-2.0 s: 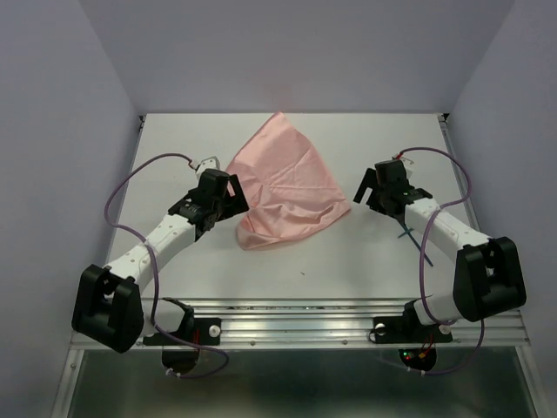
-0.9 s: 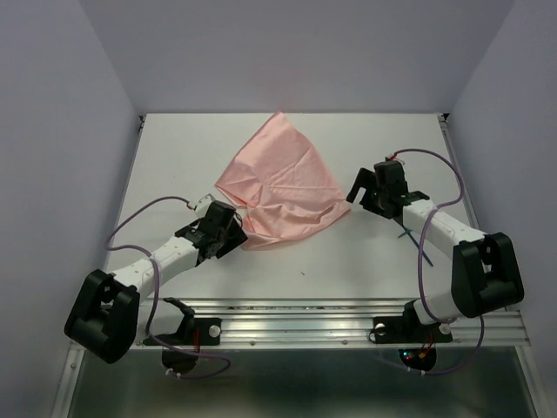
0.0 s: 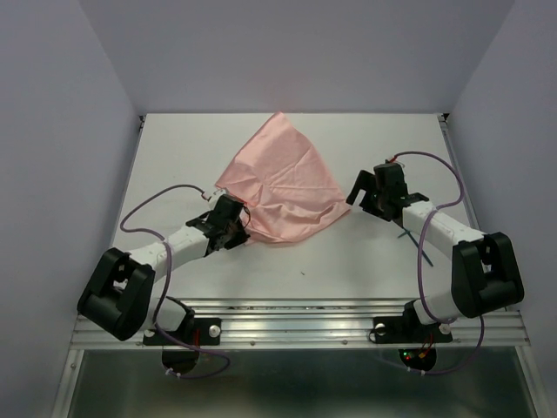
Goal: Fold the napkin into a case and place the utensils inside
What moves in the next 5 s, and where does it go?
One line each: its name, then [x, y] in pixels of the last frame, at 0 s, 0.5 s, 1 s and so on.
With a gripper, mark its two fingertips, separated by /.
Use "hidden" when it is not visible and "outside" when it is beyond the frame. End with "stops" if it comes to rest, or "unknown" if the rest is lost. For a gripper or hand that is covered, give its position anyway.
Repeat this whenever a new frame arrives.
pink napkin: [282, 184] [277, 178] [273, 177] [265, 153] [276, 131] [299, 171] [296, 180] [296, 180] [296, 180] [296, 177] [297, 161]
robot's left gripper: [245, 238]/[245, 238] [228, 183]/[228, 183] [227, 173]/[227, 173] [220, 140]/[220, 140] [217, 86]/[217, 86] [230, 195]/[230, 195] [227, 194]/[227, 194] [227, 193]/[227, 193] [227, 193]/[227, 193] [227, 192]/[227, 192] [227, 173]/[227, 173]
robot's right gripper: [349, 199]/[373, 210] [338, 212]/[362, 219] [308, 222]/[321, 223] [321, 180]/[321, 180] [354, 117]/[354, 117] [361, 212]/[373, 215] [353, 229]/[368, 235] [350, 232]/[360, 237] [351, 235]/[361, 242] [353, 234]/[354, 235] [361, 200]/[361, 200]

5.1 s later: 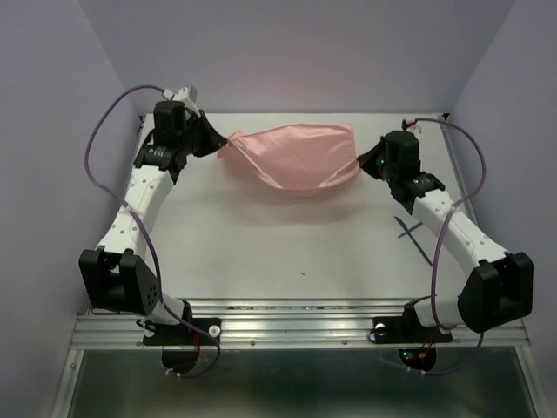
pink napkin: [297, 157] [288, 105] [302, 146] [292, 213] [289, 209] [291, 197] [293, 206] [293, 213] stops
robot's left gripper: [224, 140]/[224, 140] [177, 62]/[177, 62] [156, 99]/[156, 99] [199, 151]/[199, 151] [212, 155]/[212, 155] [216, 139]/[216, 139] [215, 187]/[215, 187] [216, 220]/[216, 220] [216, 230]/[216, 230] [208, 244]/[226, 232] [204, 209]/[218, 202]
robot's right gripper: [362, 158]/[362, 158] [414, 56]/[414, 56] [485, 75]/[485, 75] [386, 128]/[386, 128] [361, 133]/[361, 133] [360, 129]/[360, 129] [368, 170]/[368, 170] [369, 207]/[369, 207] [370, 218]/[370, 218] [364, 226]/[374, 233] [369, 209]/[374, 212]

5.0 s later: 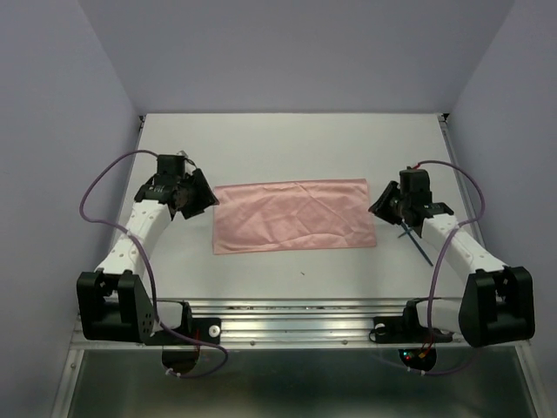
robot's left gripper: [204, 209]/[218, 202] [247, 203]/[247, 203] [250, 184]/[250, 184] [243, 176]/[243, 176] [241, 197]/[241, 197] [229, 188]/[229, 188] [231, 188]/[231, 188] [270, 180]/[270, 180] [255, 185]/[255, 185] [237, 181]/[237, 181] [217, 184]/[217, 184]
robot's right gripper: [369, 209]/[374, 212] [355, 193]/[355, 193] [348, 178]/[348, 178] [361, 181]/[361, 181] [355, 192]/[355, 192] [354, 185]/[354, 185] [333, 180]/[333, 180] [292, 184]/[292, 184] [307, 182]/[307, 182] [349, 177]/[349, 177] [346, 181]/[346, 181]

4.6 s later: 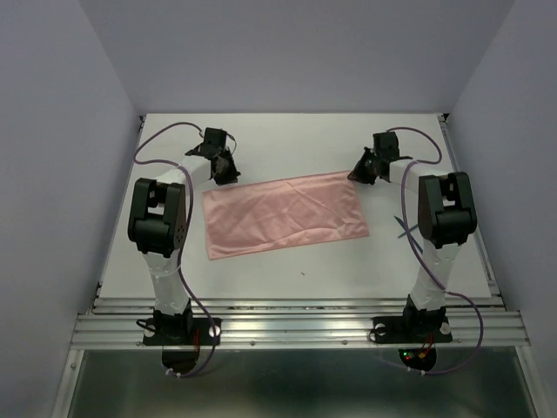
robot's left gripper: [236, 180]/[236, 180] [213, 191]/[213, 191] [210, 193]/[210, 193] [284, 155]/[284, 155] [282, 179]/[282, 179] stops
robot's right gripper: [348, 177]/[348, 177] [347, 182]/[347, 182] [353, 171]/[358, 174] [359, 187]/[370, 192] [359, 192]/[371, 198] [357, 193]/[372, 200] [347, 199]/[362, 203] [344, 197]/[352, 198] [347, 196]/[358, 197] [356, 200]/[367, 203] [353, 203]/[355, 203]

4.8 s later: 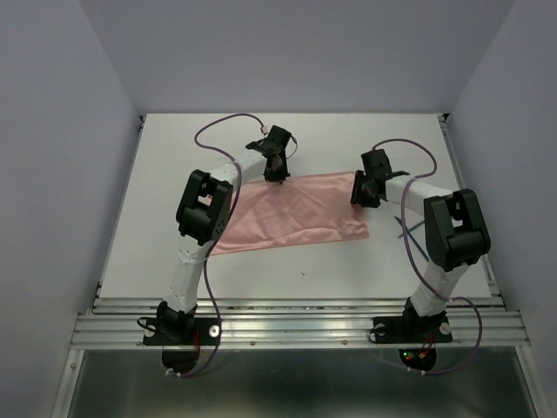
pink napkin: [284, 213] [286, 214] [287, 215] [289, 215] [290, 214] [293, 214] [294, 215] [289, 216] [276, 222] stops
robot's left gripper: [282, 181]/[282, 181] [282, 181]/[282, 181] [281, 180]/[281, 180] [241, 178]/[241, 178] [218, 205]/[218, 205] [222, 206]/[222, 206] [246, 208]/[246, 208] [251, 208]/[251, 208] [246, 203]/[246, 203] [229, 214]/[229, 214] [248, 209]/[248, 209]
robot's right gripper: [350, 203]/[359, 205] [355, 203]/[355, 203] [359, 208]/[359, 208] [360, 205]/[360, 205] [358, 201]/[358, 201] [351, 200]/[351, 200] [327, 192]/[327, 192] [288, 195]/[288, 195] [268, 201]/[268, 201] stops

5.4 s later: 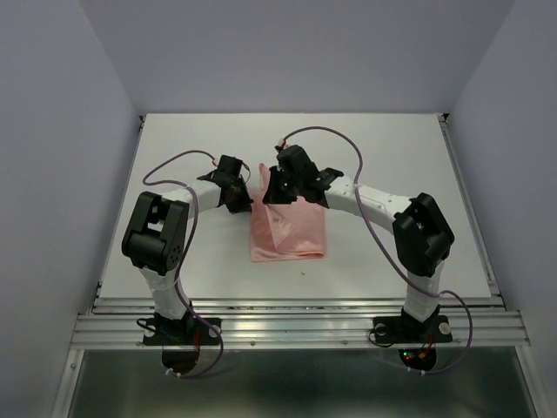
pink napkin: [286, 222] [286, 223] [279, 224] [277, 222] [277, 222] [277, 222] [278, 221] [278, 219] [282, 213] stops
robot's left gripper: [251, 209]/[251, 209] [251, 209]/[251, 209] [242, 210]/[245, 209] [210, 194]/[215, 191] [222, 227]/[235, 221] [229, 253]/[242, 247] [230, 250]/[240, 244] [237, 240]/[238, 240] [240, 227]/[240, 227] [245, 222]/[245, 222] [251, 212]/[251, 212]
robot's right gripper: [263, 201]/[263, 201] [260, 207]/[260, 207] [247, 205]/[252, 206] [245, 215]/[255, 215] [288, 218]/[298, 218] [308, 217]/[319, 218] [308, 217]/[320, 218] [308, 217]/[320, 218] [311, 214]/[323, 216] [314, 210]/[328, 215] [315, 209]/[315, 209]

